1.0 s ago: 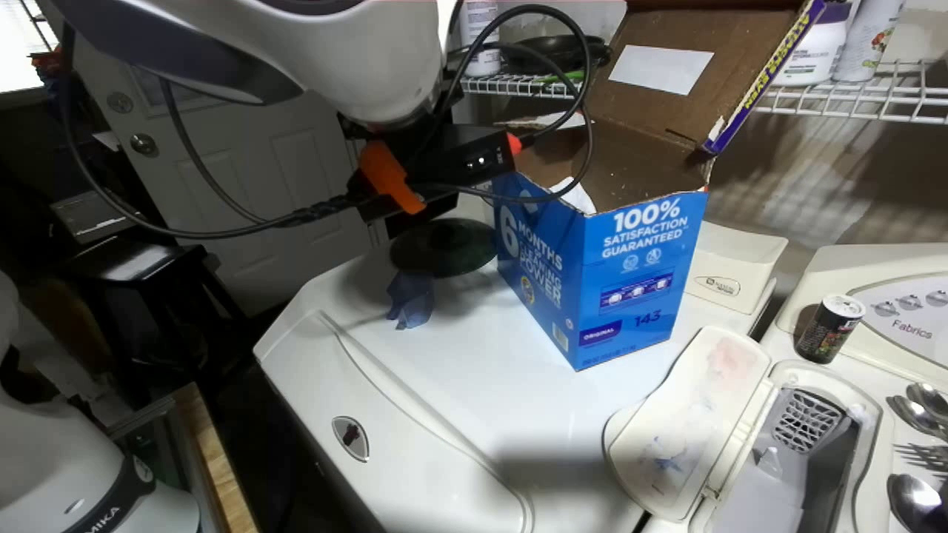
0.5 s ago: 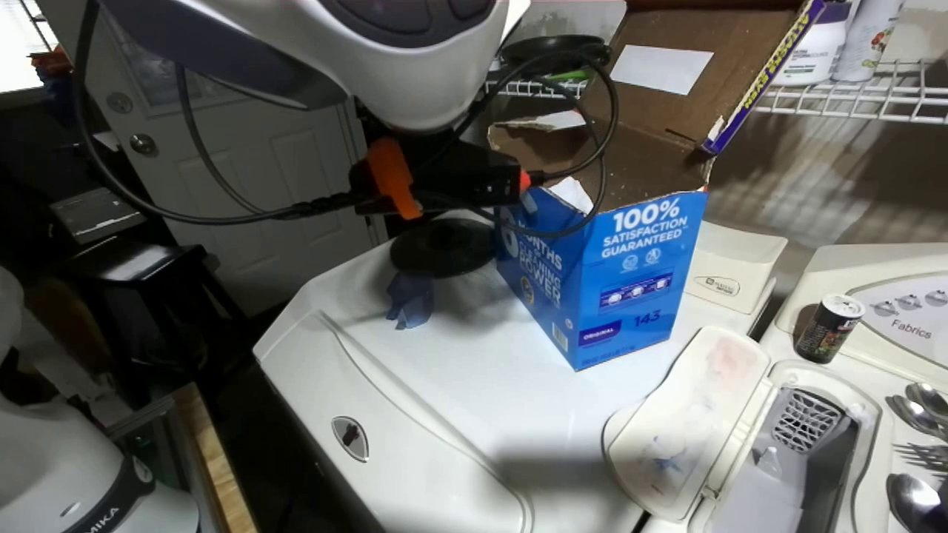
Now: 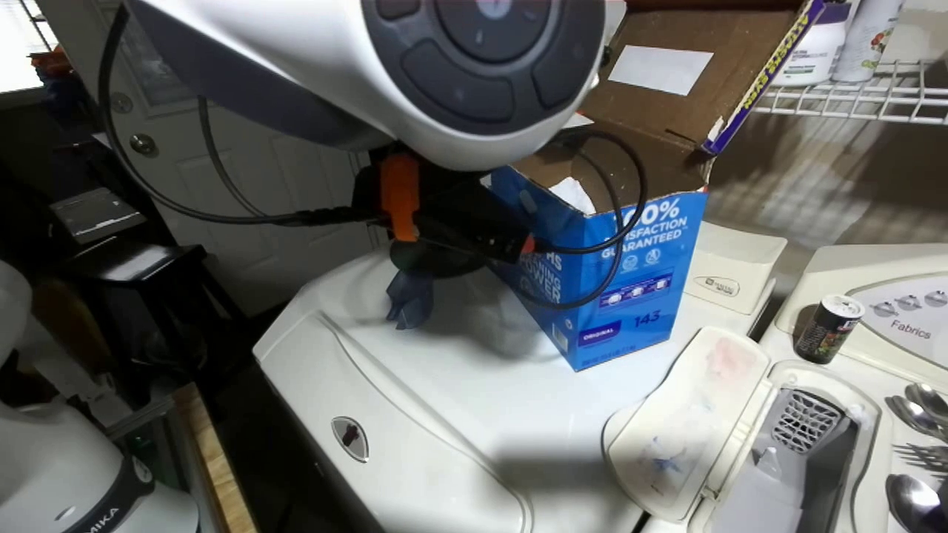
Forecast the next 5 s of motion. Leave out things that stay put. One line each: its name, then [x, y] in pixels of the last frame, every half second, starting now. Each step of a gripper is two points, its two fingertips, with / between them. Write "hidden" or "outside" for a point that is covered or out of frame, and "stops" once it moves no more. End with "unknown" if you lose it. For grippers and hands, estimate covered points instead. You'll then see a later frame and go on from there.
gripper: [457, 139]/[452, 137] [456, 148]/[451, 145] [469, 178]/[465, 174] [470, 195]/[467, 190] [486, 222]/[484, 217] [492, 263]/[490, 258] [488, 313]/[487, 308] [500, 345]/[499, 341] [501, 361]/[500, 357] [502, 377]/[497, 342] [519, 402]/[503, 333]

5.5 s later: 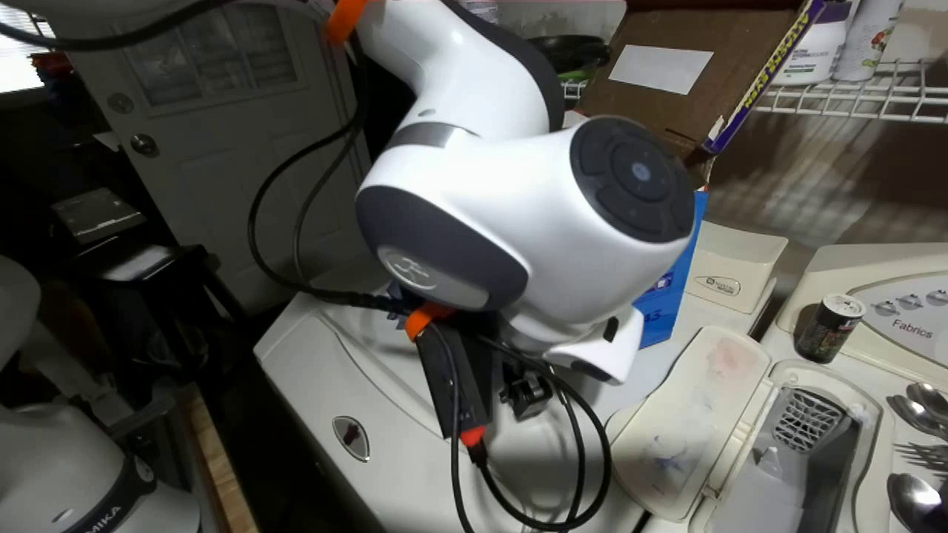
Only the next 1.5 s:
gripper: [504, 396]/[481, 331] [497, 369]/[461, 315] [488, 321]/[443, 280] [457, 252]/[412, 218]

